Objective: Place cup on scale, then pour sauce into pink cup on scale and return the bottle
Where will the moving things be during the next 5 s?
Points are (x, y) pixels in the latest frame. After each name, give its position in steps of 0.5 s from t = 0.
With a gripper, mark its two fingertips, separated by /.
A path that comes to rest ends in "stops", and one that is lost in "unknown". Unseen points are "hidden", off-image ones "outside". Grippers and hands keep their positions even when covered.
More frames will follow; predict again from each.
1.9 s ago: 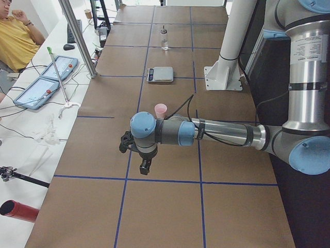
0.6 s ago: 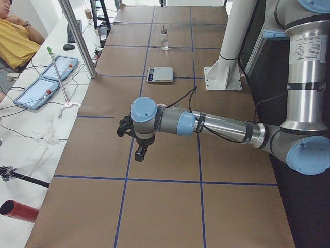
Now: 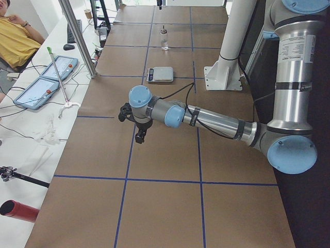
pink cup: hidden (161, 112) (161, 112) (161, 112) (161, 112) (161, 112) (161, 112) (161, 105) (161, 89) (160, 72) (161, 65)
robot's left gripper: (143, 141)/(150, 126) (150, 121)/(154, 108) (152, 115)/(155, 103) (155, 118)/(158, 106) (158, 119)/(161, 107) (159, 119)/(161, 111) (160, 117)/(161, 114) (158, 109)/(158, 109) (155, 83)/(155, 82) (160, 69)/(160, 69) (163, 68)/(163, 68)

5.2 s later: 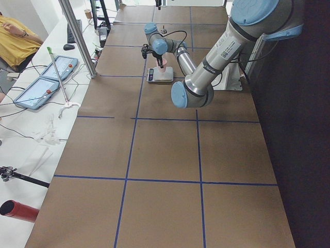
robot's left gripper: (163, 68)/(163, 68) (162, 69)/(162, 69) (162, 69)/(162, 69) (162, 69)/(162, 67) (161, 66)/(161, 61) (160, 64)/(160, 59) (158, 64)/(158, 58) (158, 65)/(158, 59) (153, 67)/(153, 60) (149, 71)/(149, 65) (147, 76)/(148, 68)
robot's right gripper: (161, 11)/(158, 9) (161, 11)/(158, 9) (161, 11)/(158, 9) (160, 11)/(158, 9) (158, 14)/(156, 11) (161, 20)/(159, 18) (170, 26)/(169, 25) (177, 39)/(175, 36) (173, 42)/(172, 38) (172, 43)/(171, 39) (170, 42)/(170, 38)

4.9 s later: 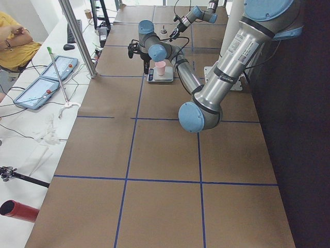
robot's right gripper: (171, 42)/(171, 38) (169, 42)/(170, 37) (169, 41)/(169, 37) (167, 42)/(168, 38) (167, 42)/(167, 37) (167, 44)/(167, 38) (167, 45)/(167, 39) (167, 45)/(167, 39) (166, 45)/(166, 40) stops

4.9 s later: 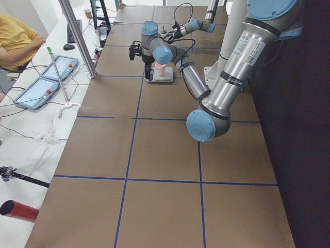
robot's right gripper: (164, 45)/(165, 39) (163, 44)/(163, 39) (161, 43)/(162, 39) (157, 43)/(157, 38) (156, 44)/(156, 38) (156, 46)/(156, 40) (159, 50)/(158, 43) (160, 51)/(158, 43) (159, 51)/(157, 43) (158, 53)/(155, 45) (156, 52)/(153, 45)

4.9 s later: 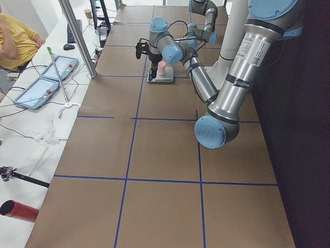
robot's right gripper: (156, 52)/(153, 45) (155, 51)/(152, 45) (154, 49)/(151, 44) (153, 47)/(150, 42) (153, 46)/(150, 42) (152, 45)/(150, 41) (152, 44)/(149, 40) (152, 43)/(149, 38) (153, 45)/(150, 39) (154, 48)/(152, 40) (155, 49)/(155, 41)

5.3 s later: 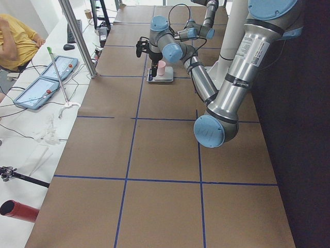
robot's right gripper: (155, 48)/(156, 41) (158, 44)/(159, 39) (160, 43)/(161, 39) (161, 43)/(161, 39) (161, 44)/(161, 40) (161, 44)/(161, 40) (161, 45)/(162, 40) (161, 45)/(162, 41) (161, 45)/(163, 39) (164, 45)/(164, 39) (168, 43)/(169, 37)

